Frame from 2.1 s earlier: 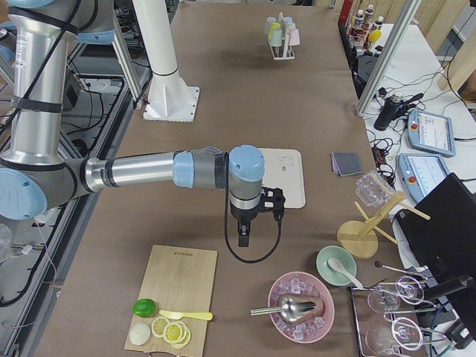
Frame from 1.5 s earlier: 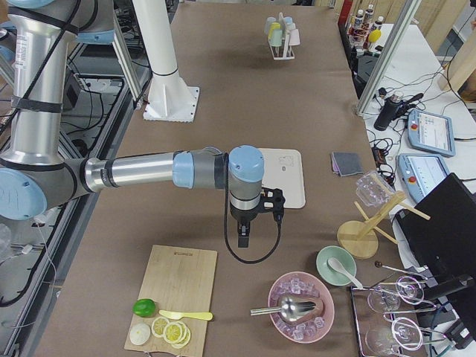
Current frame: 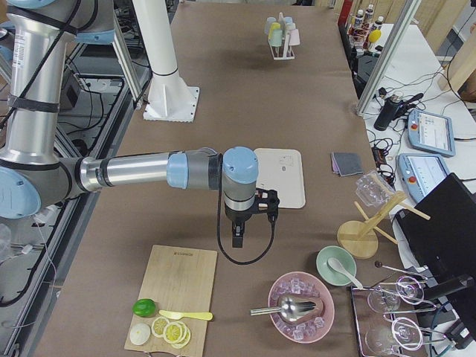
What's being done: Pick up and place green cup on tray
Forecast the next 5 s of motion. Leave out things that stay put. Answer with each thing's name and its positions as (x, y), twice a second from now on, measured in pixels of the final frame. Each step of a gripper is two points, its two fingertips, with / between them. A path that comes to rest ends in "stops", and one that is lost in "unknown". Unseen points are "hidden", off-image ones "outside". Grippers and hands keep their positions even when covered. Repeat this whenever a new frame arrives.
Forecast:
robot's left gripper: outside/(274, 4) outside/(277, 3) outside/(277, 4) outside/(278, 4) outside/(277, 4) (279, 0)/(273, 8) (269, 6)/(259, 14) (259, 14)/(247, 21) (257, 23)/(243, 30) (257, 31)/(243, 37) (261, 35)/(249, 40)
robot's right gripper: (239, 218)/(238, 244) (241, 213)/(241, 238) (244, 194)/(246, 220) (261, 197)/(268, 221) (269, 199)/(275, 221) (273, 199)/(278, 221) (275, 197)/(277, 217) (275, 195)/(277, 214) (276, 198)/(277, 213) (276, 202)/(277, 211) (276, 203)/(278, 212)

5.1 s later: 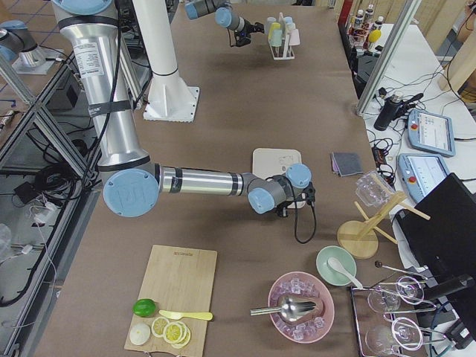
cream rectangular tray: (278, 178) (278, 178) (278, 177) (278, 174) (277, 171) (278, 149) (278, 123) (278, 99) (273, 101) (267, 103) (265, 105)
robot's left gripper: (264, 36)/(252, 41) (269, 40)/(258, 42) (269, 40)/(260, 38) (270, 43)/(262, 39) (270, 45)/(263, 40) (270, 46)/(263, 41) (271, 45)/(264, 40) (273, 44)/(266, 39) stops
robot's right gripper: (277, 203)/(278, 212) (278, 204)/(278, 211) (279, 204)/(280, 210) (280, 206)/(280, 207) (284, 200)/(284, 201) (288, 174)/(288, 175) (282, 140)/(282, 141) (279, 118)/(279, 119) (270, 115)/(270, 115) (267, 121)/(267, 122) (270, 127)/(270, 131)

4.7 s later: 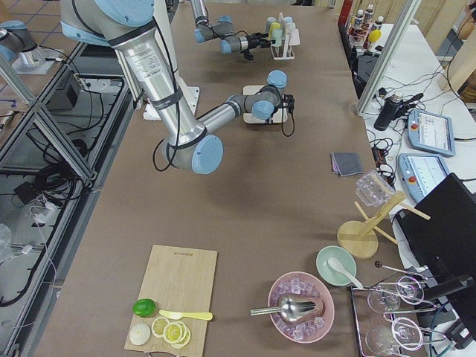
green cup: (276, 38) (276, 38) (276, 38) (276, 38) (276, 38) (276, 37) (277, 37) (277, 36) (278, 33) (278, 29) (277, 23)
robot's left gripper: (275, 45)/(269, 39) (276, 45)/(270, 39) (278, 44)/(271, 38) (280, 44)/(273, 38) (281, 43)/(274, 38) (281, 44)/(274, 39) (281, 43)/(276, 39) (282, 42)/(277, 39) (282, 40)/(277, 36) (282, 36)/(277, 32) (281, 30)/(276, 26)
robot's right gripper: (267, 124)/(267, 124) (275, 129)/(275, 136) (296, 141)/(300, 157) (295, 157)/(302, 174) (279, 202)/(284, 224) (248, 241)/(252, 267) (245, 246)/(248, 273) (246, 241)/(248, 268) (248, 234)/(248, 261) stops

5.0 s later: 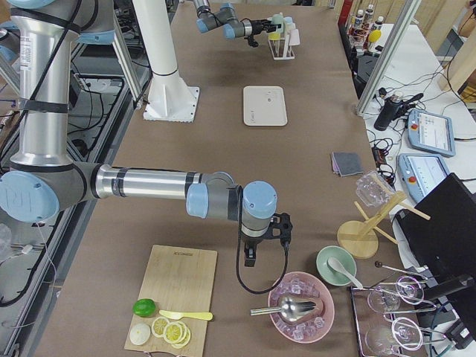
green cup: (277, 23) (274, 22) (271, 22) (269, 25) (266, 29) (263, 38) (259, 51) (258, 63) (257, 73) (259, 81) (264, 86)
robot's left gripper: (281, 30)/(276, 26) (281, 24)/(277, 21) (275, 26)/(272, 26) (273, 25)/(271, 29) (272, 27)/(269, 34) (268, 37)/(262, 46) (264, 54)/(257, 62) (265, 67)/(257, 75) (262, 81)/(253, 87) (262, 85)/(253, 91) (265, 95)/(256, 100)
robot's right gripper: (249, 233)/(249, 260) (249, 234)/(248, 261) (249, 235)/(248, 262) (249, 237)/(248, 264) stops

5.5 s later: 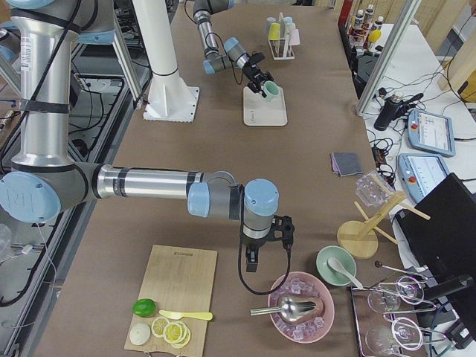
robot's left gripper: (275, 94)/(266, 100) (278, 95)/(270, 101) (278, 97)/(271, 103) (278, 96)/(271, 103) (276, 94)/(267, 102) (275, 91)/(264, 99) (280, 80)/(268, 87) (307, 63)/(296, 70) (305, 58)/(295, 64) (298, 47)/(290, 53) (302, 28)/(295, 33)

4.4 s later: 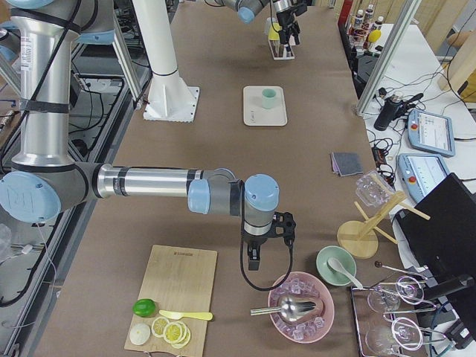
robot's left gripper: (298, 49)/(290, 55) (302, 31)/(294, 36) (303, 9)/(296, 15) outside/(289, 3) outside/(276, 2) outside/(266, 0) stops

